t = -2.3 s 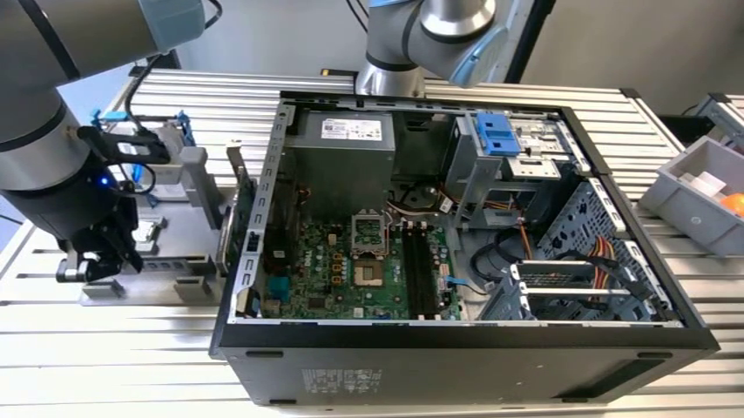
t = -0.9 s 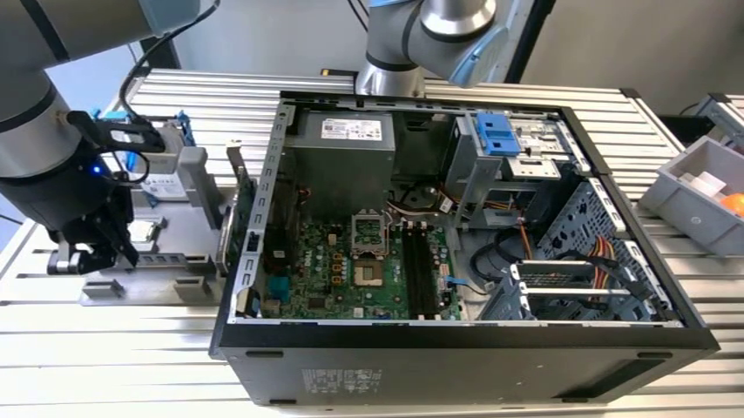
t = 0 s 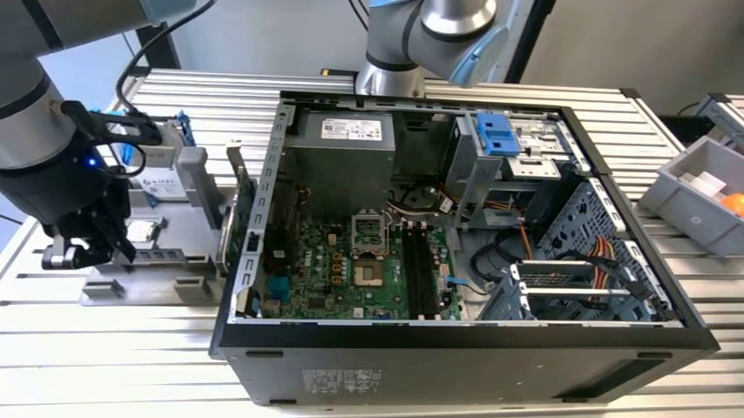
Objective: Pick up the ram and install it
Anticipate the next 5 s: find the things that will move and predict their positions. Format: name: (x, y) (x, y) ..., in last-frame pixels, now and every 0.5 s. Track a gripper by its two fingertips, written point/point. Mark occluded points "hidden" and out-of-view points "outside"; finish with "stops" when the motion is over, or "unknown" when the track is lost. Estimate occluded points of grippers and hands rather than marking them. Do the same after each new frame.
RAM module: (127, 254) (125, 252) (123, 250) (121, 248) (119, 246) (118, 244) (116, 241) (114, 239) (113, 237) (110, 233) (105, 227)
gripper: (122, 259)/(122, 259) (121, 257)/(121, 257) (119, 254)/(119, 254) (117, 252)/(117, 252) (116, 250)/(116, 250) (114, 248)/(114, 248) (113, 246)/(113, 246) (112, 244)/(112, 244) (110, 241)/(110, 241) (107, 237)/(107, 237) (103, 232)/(103, 232)

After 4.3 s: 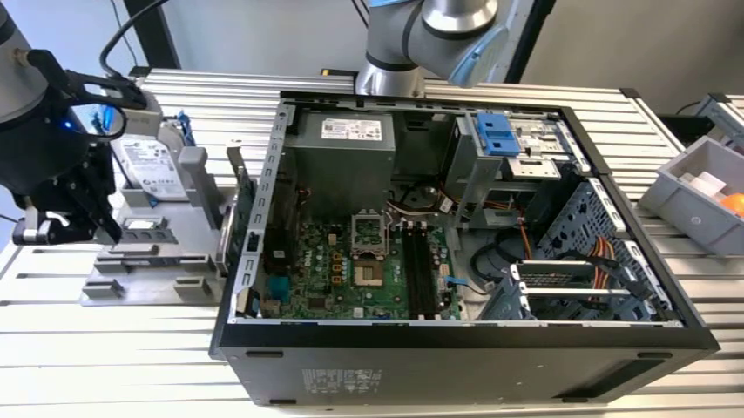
RAM module: (112, 236) (107, 230) (102, 223) (97, 217) (93, 211) (89, 206) (85, 201) (80, 196) (76, 191) (71, 186) (75, 184)
gripper: (108, 239)/(108, 239) (105, 234)/(105, 234) (100, 229)/(100, 229) (96, 222)/(96, 222) (91, 215)/(91, 215) (87, 209)/(87, 209) (83, 204)/(83, 204) (80, 200)/(80, 200) (76, 194)/(76, 194) (72, 189)/(72, 189) (70, 186)/(70, 186)

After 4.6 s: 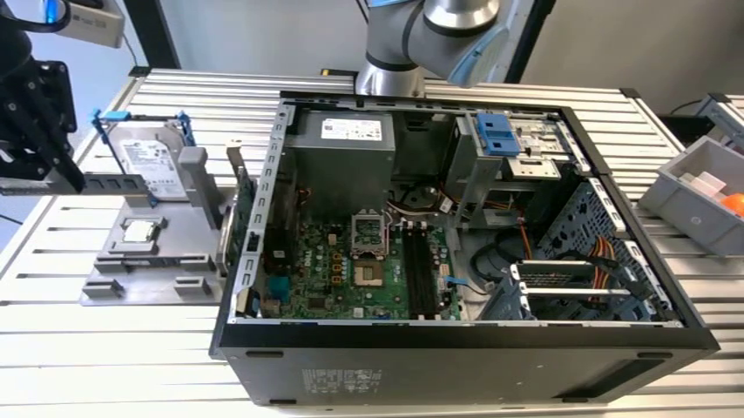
RAM module: (70, 185) (76, 184) (83, 184) (89, 184) (95, 183) (108, 183) (120, 183) (132, 183) (145, 184) (159, 184) (173, 185)
gripper: (71, 188)/(71, 188) (70, 186)/(70, 186) (72, 186)/(72, 186) (82, 186)/(82, 186) (94, 187)/(94, 187) (108, 187)/(108, 187) (120, 187)/(120, 187) (131, 187)/(131, 187) (145, 187)/(145, 187) (160, 187)/(160, 187) (174, 187)/(174, 187)

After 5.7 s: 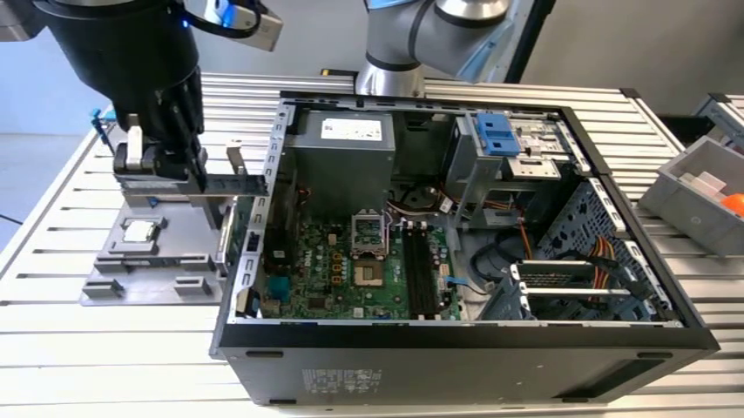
RAM module: (193, 185) (205, 185) (218, 185) (231, 185) (245, 185) (257, 185) (267, 185) (274, 185) (283, 185) (293, 185) (303, 185)
gripper: (194, 188)/(194, 188) (208, 188)/(208, 188) (222, 188)/(222, 188) (236, 188)/(236, 188) (250, 188)/(250, 188) (261, 189)/(261, 189) (269, 189)/(269, 189) (276, 189)/(276, 189) (286, 189)/(286, 189) (297, 189)/(297, 189) (305, 189)/(305, 189)

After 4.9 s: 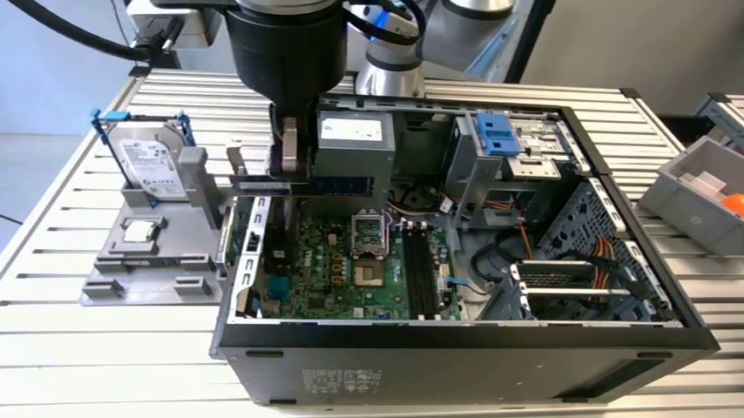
RAM module: (301, 185) (311, 185) (321, 185) (331, 185) (340, 185) (349, 185) (358, 185) (367, 185) (375, 186) (383, 186) (392, 186)
gripper: (303, 189)/(303, 189) (313, 189)/(313, 189) (323, 189)/(323, 189) (332, 189)/(332, 189) (342, 189)/(342, 189) (351, 189)/(351, 189) (360, 189)/(360, 189) (368, 189)/(368, 189) (377, 189)/(377, 189) (385, 189)/(385, 189) (393, 190)/(393, 190)

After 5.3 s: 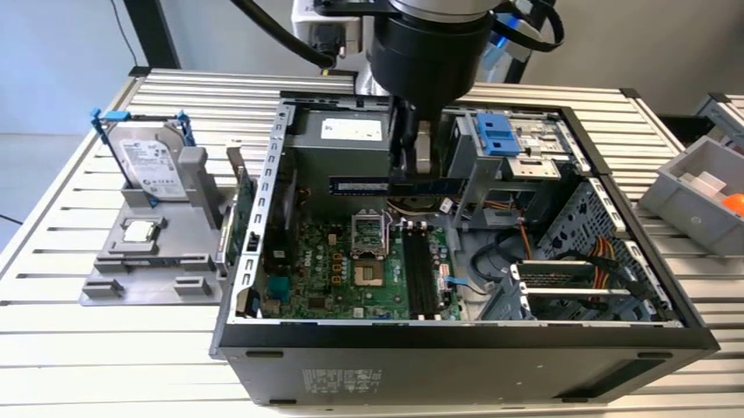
RAM module: (396, 186) (405, 186) (414, 186) (422, 186) (431, 186) (439, 186) (445, 186) (447, 186) stops
gripper: (398, 190)/(398, 190) (406, 190)/(406, 190) (415, 190)/(415, 190) (423, 190)/(423, 190) (433, 190)/(433, 190) (440, 190)/(440, 190) (446, 190)/(446, 190) (451, 190)/(451, 190) stops

